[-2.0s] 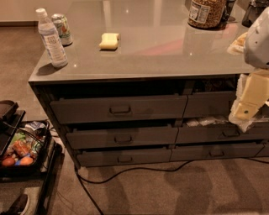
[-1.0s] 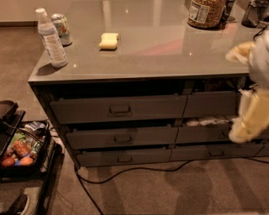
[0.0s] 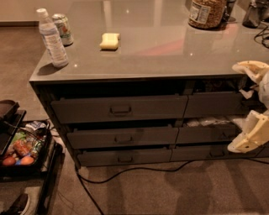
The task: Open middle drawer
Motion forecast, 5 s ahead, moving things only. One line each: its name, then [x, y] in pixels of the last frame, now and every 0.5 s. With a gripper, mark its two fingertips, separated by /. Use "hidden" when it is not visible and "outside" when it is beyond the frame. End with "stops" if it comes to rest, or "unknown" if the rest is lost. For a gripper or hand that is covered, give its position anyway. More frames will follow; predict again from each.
robot gripper: [233, 67]/[229, 149] [231, 72]/[223, 147] [227, 79]/[218, 148] [222, 86]/[215, 149] [217, 94]/[211, 151] [210, 98]/[214, 157] [208, 99]/[214, 157] [192, 111]/[198, 164] [178, 122]/[190, 171] [172, 130]/[186, 176] [170, 132]/[184, 178]

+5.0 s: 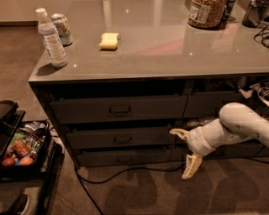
robot gripper: [170, 132]/[184, 178] [166, 135]/[182, 180] [162, 137]/[181, 182] [161, 135]/[176, 179] [160, 132]/[172, 176] [159, 131]/[169, 174] [158, 131]/[169, 174] [159, 130]/[168, 171] [160, 129]/[167, 168] [160, 127]/[166, 166] [154, 122]/[157, 157]

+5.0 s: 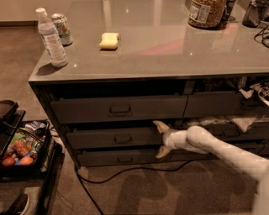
robot gripper: [154, 122]/[157, 157] [154, 121]/[153, 150] [152, 120]/[152, 149] [152, 120]/[152, 149] [150, 121]/[150, 147] [148, 124]/[149, 142] [148, 126]/[148, 141] [148, 126]/[148, 141] [148, 129]/[149, 143] [148, 130]/[149, 145] [148, 132]/[149, 147]

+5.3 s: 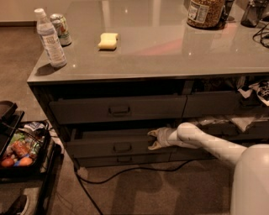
robot gripper: [148, 134]/[149, 148] [148, 135]/[149, 150] [148, 136]/[150, 152] [148, 138]/[149, 153] [148, 140]/[149, 155] [148, 140]/[149, 155] [148, 140]/[149, 155] [147, 131]/[149, 152] [149, 122]/[153, 158] [149, 119]/[154, 155] [150, 122]/[154, 152]

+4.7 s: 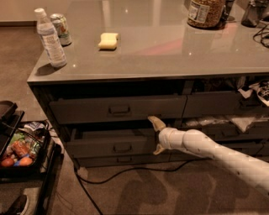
robot gripper: [149, 118]/[154, 154] [151, 125]/[154, 151] [153, 131]/[155, 148] [153, 136]/[153, 142] [154, 134]/[154, 137] [149, 126]/[149, 129] [146, 127]/[146, 129] [146, 128]/[146, 130] [146, 129]/[146, 131] [148, 130]/[149, 132] [151, 130]/[151, 133]

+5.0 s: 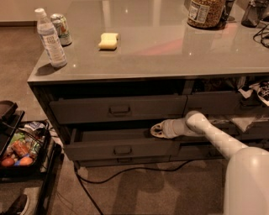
dark gray drawer with metal handle: [121, 142] [121, 142] [121, 142] [121, 142] [121, 142] [121, 146] [121, 151] [121, 151] [121, 151] [121, 157] [121, 160]
robot gripper: [151, 130]/[151, 133] [151, 130]/[151, 133] [151, 131]/[152, 134] [151, 131]/[152, 134] [150, 134]/[151, 136] [151, 138]/[151, 140] [151, 139]/[152, 142] [152, 144]/[153, 147] [156, 152]/[156, 155] [157, 158]/[158, 161] [158, 159]/[159, 163]

